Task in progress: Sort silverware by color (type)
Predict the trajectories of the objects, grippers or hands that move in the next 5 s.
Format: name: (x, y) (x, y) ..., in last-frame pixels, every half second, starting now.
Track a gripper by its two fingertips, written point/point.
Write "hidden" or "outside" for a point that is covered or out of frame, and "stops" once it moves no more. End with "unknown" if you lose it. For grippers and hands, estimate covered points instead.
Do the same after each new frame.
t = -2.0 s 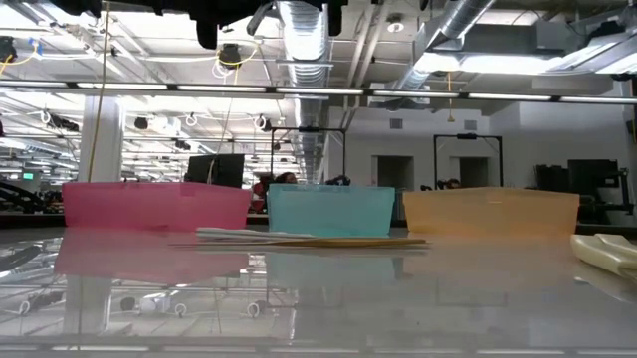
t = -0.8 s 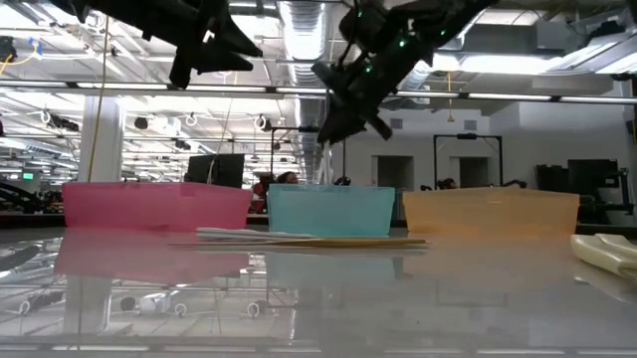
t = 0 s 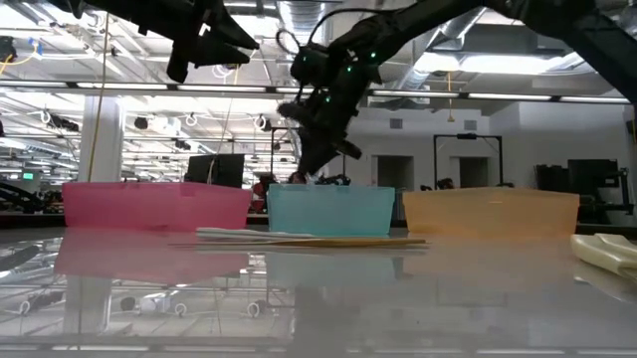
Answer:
white plastic knife: (299, 169) (308, 179) (309, 180) (314, 182) (318, 184) (317, 183) (314, 182) (313, 182) (309, 183) (306, 188) (304, 193)
robot's left gripper: (249, 58)/(256, 47) (249, 59)/(256, 48) (249, 59)/(256, 48) (248, 62)/(255, 52) (247, 66)/(254, 55) (247, 66)/(254, 55) (248, 63)/(254, 51) (237, 47)/(243, 35) (230, 49)/(236, 37) stops
robot's right gripper: (302, 180)/(303, 180) (310, 195)/(311, 196) (311, 196)/(313, 197) (316, 198)/(318, 198) (322, 199)/(324, 200) (319, 198)/(321, 198) (316, 196)/(318, 197) (314, 196)/(317, 196) (308, 197)/(312, 197) (312, 204)/(317, 204) (308, 203)/(319, 205)

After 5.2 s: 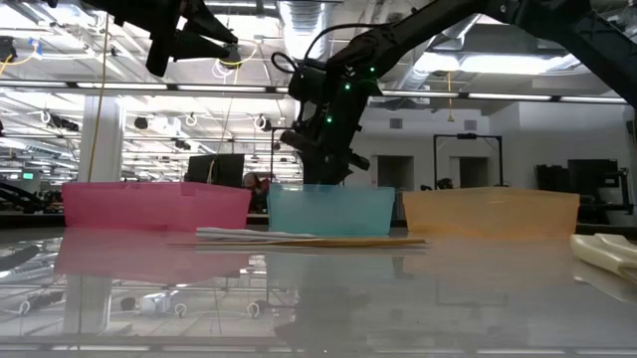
cream-handled metal knife: (625, 251) (625, 251) (625, 251) (625, 251) (625, 251) (625, 251) (625, 251) (581, 260) (515, 262) (493, 257) (493, 249)
cream-handled metal knife: (611, 258) (611, 258) (611, 258) (611, 258) (611, 258) (611, 258) (611, 258) (556, 265) (475, 265) (435, 258) (417, 254)
robot's left gripper: (229, 53)/(235, 41) (229, 52)/(235, 41) (232, 50)/(237, 37) (234, 48)/(236, 34) (232, 52)/(234, 38) (230, 57)/(232, 43) (227, 64)/(231, 51) stops
robot's right gripper: (305, 198)/(317, 201) (304, 151)/(315, 155) (347, 66)/(355, 74) (432, 20)/(432, 33) (571, 50)/(546, 64) outside/(619, 169) outside/(601, 216) outside/(596, 237) (635, 274)/(592, 269) (623, 273)/(606, 271) (611, 260)/(595, 258)

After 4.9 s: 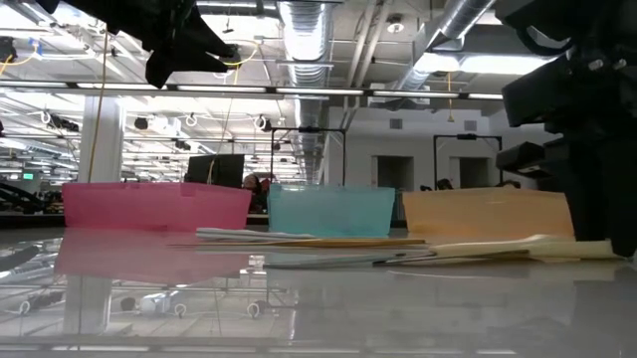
cream-handled metal knife: (498, 253) (473, 235) (449, 217) (418, 189) (378, 143) (375, 103) (422, 102) (454, 123) (463, 143) (482, 154) (505, 178)
cream-handled metal knife: (420, 255) (405, 251) (391, 248) (382, 246) stops
robot's right gripper: (612, 261)/(596, 260) (610, 253)/(595, 253) (584, 227)/(570, 227) (505, 212)/(497, 213) (446, 164)/(440, 165) (436, 129)/(431, 131) (458, 101)/(455, 103) (488, 130)/(484, 129) (500, 139)/(496, 138) (518, 145)/(515, 144) (539, 176)/(535, 175)

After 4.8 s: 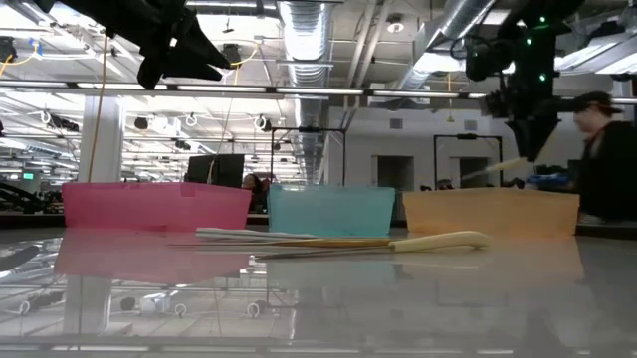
cream-handled metal knife: (500, 167) (513, 194) hidden hidden hidden hidden hidden hidden hidden hidden hidden
robot's left gripper: (221, 76)/(227, 66) (218, 77)/(225, 68) (218, 77)/(225, 68) (218, 77)/(225, 68) (220, 76)/(226, 67) (223, 74)/(228, 64) (224, 69)/(227, 57) (225, 70)/(227, 58) (255, 91)/(257, 78) (280, 162)/(285, 154) (301, 176)/(303, 167)
robot's right gripper: (533, 161)/(529, 161) (535, 195)/(531, 193) (531, 213)/(527, 211) (537, 223)/(531, 221) (528, 208)/(520, 203) (459, 143)/(460, 145) (417, 109)/(418, 116) (371, 30)/(372, 46) outside/(365, 14) outside/(367, 8) outside

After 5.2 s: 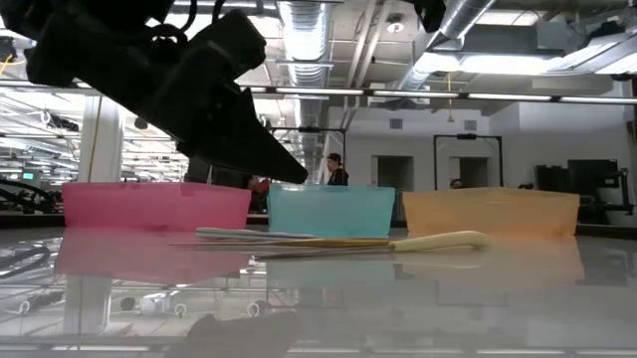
brown wooden knife: (301, 243) (301, 243) (301, 243) (301, 243) (301, 243) (297, 242) (293, 241) (285, 237) (282, 224) (285, 194) (286, 88)
robot's left gripper: (299, 178)/(302, 176) (302, 187)/(308, 184) (295, 206)/(299, 205) (292, 209)/(297, 210) (297, 232)/(301, 234) (294, 253)/(299, 256) (282, 270)/(282, 271) (290, 242)/(290, 242) (296, 225)/(296, 225) (303, 206)/(303, 206) (308, 85)/(308, 85)
robot's right gripper: outside outside outside outside outside/(376, 5) outside/(377, 7) outside/(376, 15) stops

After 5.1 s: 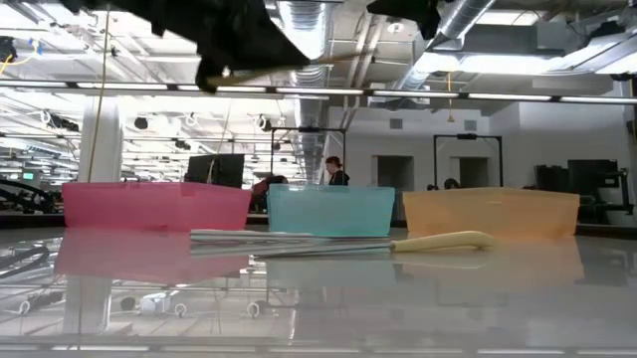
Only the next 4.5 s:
brown wooden knife: (287, 67) (254, 4) hidden hidden hidden hidden hidden hidden (313, 93) (260, 109)
robot's left gripper: (303, 63)/(303, 63) outside outside outside outside outside outside (297, 40)/(302, 31) (279, 11)/outside outside
robot's right gripper: outside/(369, 9) outside outside outside outside outside outside (300, 16)/(301, 17) (316, 71)/(317, 72) (258, 92)/(259, 93)

